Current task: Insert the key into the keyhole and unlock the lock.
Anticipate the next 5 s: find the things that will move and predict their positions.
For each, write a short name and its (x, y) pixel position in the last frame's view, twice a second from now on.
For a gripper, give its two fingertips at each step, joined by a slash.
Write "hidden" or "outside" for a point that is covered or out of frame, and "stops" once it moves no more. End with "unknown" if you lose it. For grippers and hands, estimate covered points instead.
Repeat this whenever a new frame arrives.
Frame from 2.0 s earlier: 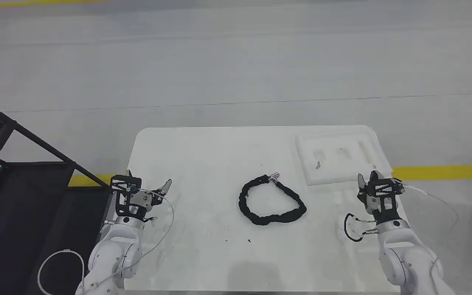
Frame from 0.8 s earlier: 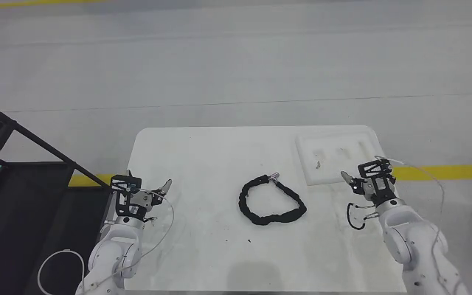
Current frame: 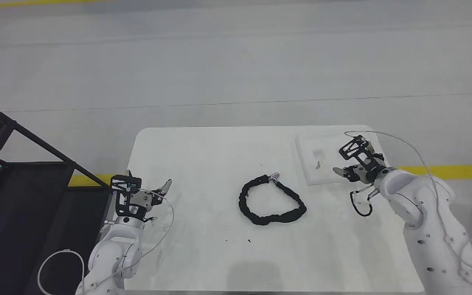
robot's right gripper: (330, 172)/(365, 146) (330, 186)/(363, 157) (318, 185)/(349, 158) (312, 181)/(341, 157) (311, 180)/(343, 162) (299, 173)/(333, 172) (308, 169)/(336, 171) (305, 169)/(328, 170) (306, 169)/(325, 169) (309, 169)/(321, 169) (315, 168)/(317, 168)

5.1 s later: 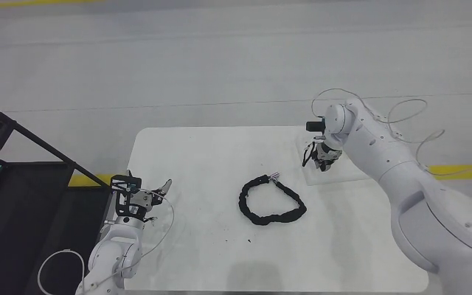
small silver key: (318, 165) (319, 165) (321, 160) (321, 156) (314, 168) (299, 175) (293, 178) (292, 177) (294, 170) (304, 162) (304, 162)
robot's left gripper: (130, 171)/(174, 180) (130, 171)/(174, 180) (130, 171)/(174, 180) (130, 171)/(174, 180) (130, 171)/(174, 180) (130, 171)/(174, 180) (130, 171)/(174, 180) (130, 171)/(174, 180) (130, 171)/(174, 180) (131, 169)/(175, 179) (165, 149)/(208, 168)
robot's right gripper: (315, 168)/(317, 168) (318, 167)/(318, 167) (321, 163)/(322, 163) (320, 156)/(321, 156) (320, 170)/(320, 170) (298, 178)/(298, 178) (296, 180)/(296, 180) (296, 180)/(296, 180) (297, 170)/(297, 170) (308, 165)/(308, 165) (308, 165)/(308, 165)

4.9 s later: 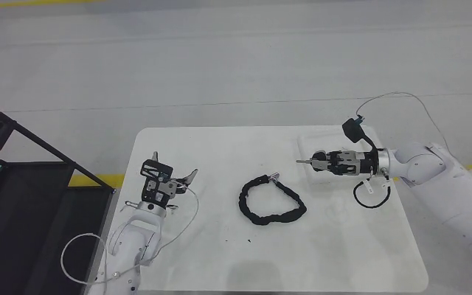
black chain lock with silver cylinder: (271, 200) (271, 200) (271, 200) (271, 200) (271, 200) (271, 200) (271, 200) (271, 200) (271, 200) (271, 197) (265, 184)
robot's left gripper: (157, 153)/(200, 171) (199, 140)/(235, 167) (248, 155)/(271, 191) (248, 154)/(270, 187) (247, 154)/(270, 188) (258, 159)/(274, 197) (261, 159)/(274, 193) (263, 171)/(267, 179) (264, 173)/(268, 183) (265, 175)/(265, 175) (260, 152)/(260, 152)

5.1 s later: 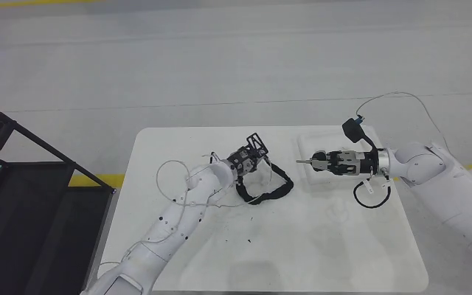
small silver key: (304, 162) (304, 162) (304, 162) (304, 162) (304, 162) (295, 168) (282, 180) (281, 181) (278, 178) (271, 172) (269, 169)
black chain lock with silver cylinder: (263, 181) (258, 193) (246, 184) (233, 176) (245, 187) (243, 187) (241, 185) (236, 185) (233, 184) stops
robot's left gripper: (261, 153)/(261, 153) (256, 167)/(256, 168) (257, 152)/(257, 152) (240, 148)/(240, 149) (247, 162)/(247, 162) (247, 162)/(247, 162) (243, 158)/(243, 158) (237, 157)/(236, 157) (231, 157)/(231, 157) stops
robot's right gripper: (308, 165)/(308, 165) (308, 165)/(308, 165) (308, 165)/(308, 165) (308, 165)/(308, 165) (308, 165)/(308, 165) (299, 171)/(299, 171) (286, 183)/(286, 183) (285, 184)/(285, 184) (281, 179)/(281, 178) (276, 173)/(276, 173) (275, 175)/(275, 174)

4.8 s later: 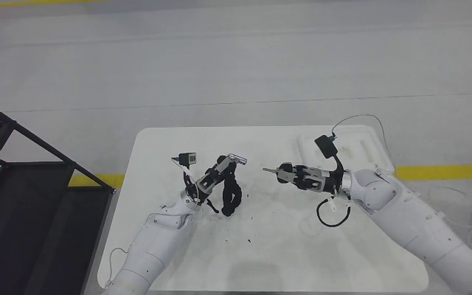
small silver key: (271, 170) (266, 167) (262, 164) (260, 165) (258, 165) (255, 164) stops
robot's right gripper: (275, 175)/(275, 174) (270, 171)/(270, 171) (265, 169)/(265, 169) (265, 170)/(265, 170) (262, 169)/(262, 169) (259, 169)/(259, 169) (259, 169)/(259, 169) (258, 168)/(259, 168) stops

